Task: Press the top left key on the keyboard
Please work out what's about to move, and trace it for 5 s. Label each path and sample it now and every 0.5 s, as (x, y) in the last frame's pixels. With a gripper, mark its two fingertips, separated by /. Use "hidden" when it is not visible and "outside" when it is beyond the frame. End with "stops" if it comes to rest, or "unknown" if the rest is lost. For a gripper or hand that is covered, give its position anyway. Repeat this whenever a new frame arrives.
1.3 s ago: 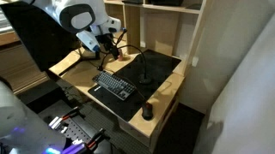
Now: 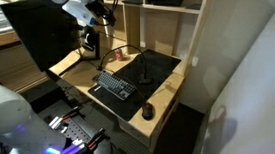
gripper: (114, 24)/(101, 17) (106, 24)/(92, 16) (91, 39)/(78, 34) (91, 43)/(78, 38) (91, 50)/(80, 44) (92, 54)/(81, 48) (96, 59)/(87, 54) (97, 67)/(89, 62) (102, 66)/(94, 61) (103, 66)/(95, 61) (103, 70)/(95, 64)

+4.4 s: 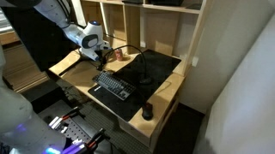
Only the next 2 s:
gripper: (103, 66)/(95, 61) (103, 69)/(95, 64) (104, 70)/(97, 65) (104, 70)/(97, 65) (104, 59)/(96, 55)

